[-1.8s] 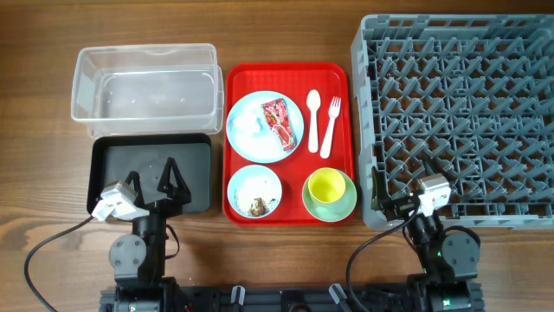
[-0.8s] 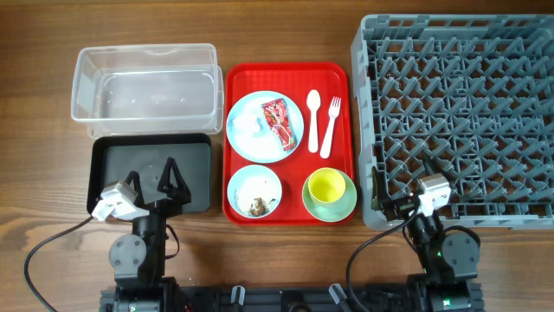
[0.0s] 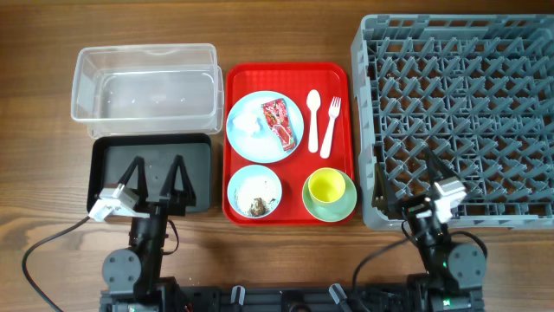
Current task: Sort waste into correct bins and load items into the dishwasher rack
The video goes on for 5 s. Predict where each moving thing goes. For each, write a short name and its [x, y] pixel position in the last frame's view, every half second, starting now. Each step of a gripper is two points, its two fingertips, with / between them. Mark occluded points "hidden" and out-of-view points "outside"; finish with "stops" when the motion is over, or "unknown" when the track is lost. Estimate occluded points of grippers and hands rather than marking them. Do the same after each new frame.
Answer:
yellow cup: [326, 186] [326, 186] [326, 186] [326, 186] [325, 180] [316, 150] [307, 120] [306, 115] [306, 118] [338, 123] [393, 135]
robot's left gripper: [141, 156]/[179, 156] [136, 142]/[179, 135] [183, 113]/[222, 103] [284, 158]/[323, 169] [308, 178]/[321, 182] [310, 174]/[310, 174] [288, 120]/[288, 120] [297, 123]/[297, 123] [302, 126]/[302, 126] [282, 122]/[295, 107] [259, 115]/[276, 96]
robot's right gripper: [378, 163]/[423, 149] [393, 160]/[440, 145] [379, 136]/[421, 130] [377, 141]/[419, 141] [378, 141]/[420, 141] [378, 140]/[419, 142] [348, 136]/[374, 120] [330, 140]/[338, 118] [321, 134]/[327, 120] [338, 137]/[348, 125] [408, 151]/[432, 158]

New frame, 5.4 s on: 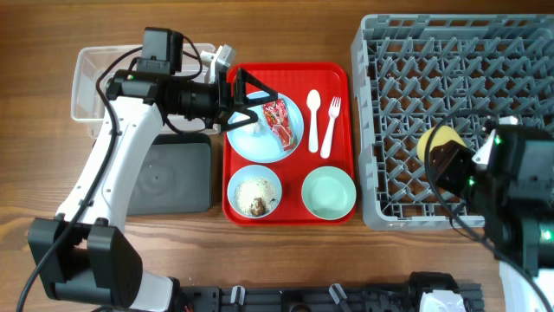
yellow cup: [440, 146] [463, 157] [477, 167] [473, 170] stops
light blue bowl: [255, 192] [255, 192] [255, 192] [255, 192] [255, 192] [255, 192] [255, 192] [254, 188] [251, 186] [234, 179] [209, 166]
brown food scrap: [257, 206] [257, 206] [257, 206] [257, 206] [257, 206] [257, 206] [257, 206] [257, 202] [254, 200] [234, 194] [202, 185]
white rice: [255, 194] [255, 194] [255, 194] [255, 194] [255, 194] [255, 194] [255, 194] [254, 191] [252, 189] [232, 189] [202, 187]
robot's left gripper: [258, 115]/[276, 97] [258, 118]/[275, 99] [258, 118]/[275, 99] [259, 120]/[277, 100] [250, 128]/[277, 115] [249, 166]/[278, 166] [266, 184]/[289, 185] [275, 187]/[283, 187] [276, 187]/[276, 187] [242, 155]/[242, 155] [192, 147]/[192, 147]
robot's right gripper: [435, 152]/[461, 167] [472, 156]/[495, 175] [477, 157]/[495, 178] [475, 144]/[500, 174] [419, 133]/[450, 140] [394, 139]/[424, 139] stops

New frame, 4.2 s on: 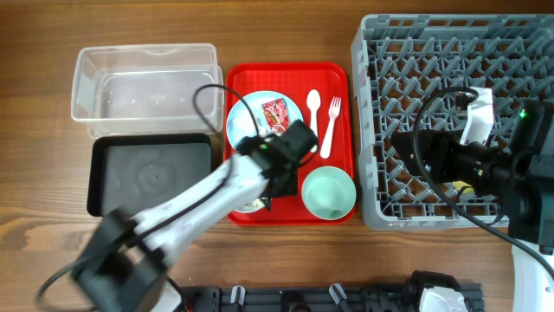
light blue bowl: [249, 186] [224, 173] [199, 160] [187, 151] [187, 152] [190, 157] [251, 176] [274, 188] stops
brown food scrap: [253, 200] [221, 191] [189, 181] [160, 178] [160, 178] [160, 178] [160, 178] [160, 178] [160, 178] hidden hidden
white rice: [250, 190] [220, 188] [190, 186] [175, 184] [177, 183] [175, 180] [174, 177] stops
robot's left gripper: [274, 184]/[274, 184] [217, 144]/[217, 144] [185, 149]/[185, 149] [177, 139]/[177, 139] [175, 139]/[175, 139] [183, 145]/[183, 145] [261, 175]/[263, 175] [272, 186]/[274, 187] [242, 128]/[275, 128] [242, 126]/[264, 125] [244, 107]/[244, 107]

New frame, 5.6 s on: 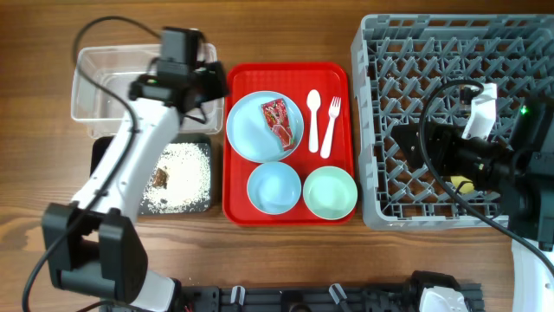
red wrapper: [279, 123] [279, 123] [281, 125] [282, 127] [282, 127] [280, 126] [274, 123] hidden [176, 95] stops
robot's left gripper: [203, 85]/[228, 79] [274, 117]/[299, 119] [279, 127]/[286, 126] [259, 96]/[259, 96] [272, 117]/[295, 115] [275, 128]/[291, 126] [266, 128]/[266, 128] [200, 77]/[202, 76] [155, 87]/[196, 69] [147, 86]/[196, 71] [139, 92]/[190, 77]

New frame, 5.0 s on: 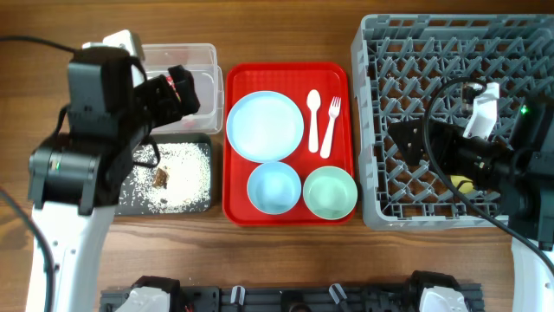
robot's left gripper: [139, 92]/[190, 77] [112, 130]/[161, 117] [121, 162]/[166, 154] [139, 165]/[178, 157] [142, 169]/[181, 160] stops
robot's right gripper: [391, 128]/[427, 135] [391, 128]/[427, 135] [391, 128]/[427, 135] [391, 128]/[427, 135] [391, 128]/[427, 135] [379, 117]/[408, 131] [307, 154]/[348, 150] [316, 166]/[353, 159] [314, 170]/[341, 159] [323, 173]/[347, 162] [325, 176]/[338, 168]

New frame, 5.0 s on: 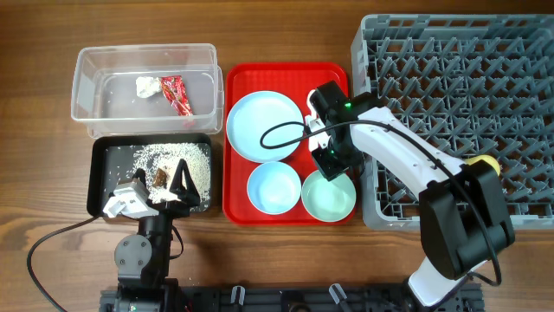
green bowl: [328, 195] [328, 195] [322, 190] [322, 172] [358, 143] [446, 102] [456, 76] [452, 76] [437, 87] [425, 95] [415, 103]
robot's right gripper: [325, 176]/[338, 168] [330, 177]/[341, 171] [340, 182]/[343, 180] [348, 172]/[348, 172] [366, 128]/[367, 128] [480, 123]/[481, 123] [474, 86]/[475, 86] [464, 83]/[464, 83] [454, 95]/[455, 94] [417, 110]/[440, 108] [384, 99]/[409, 98]

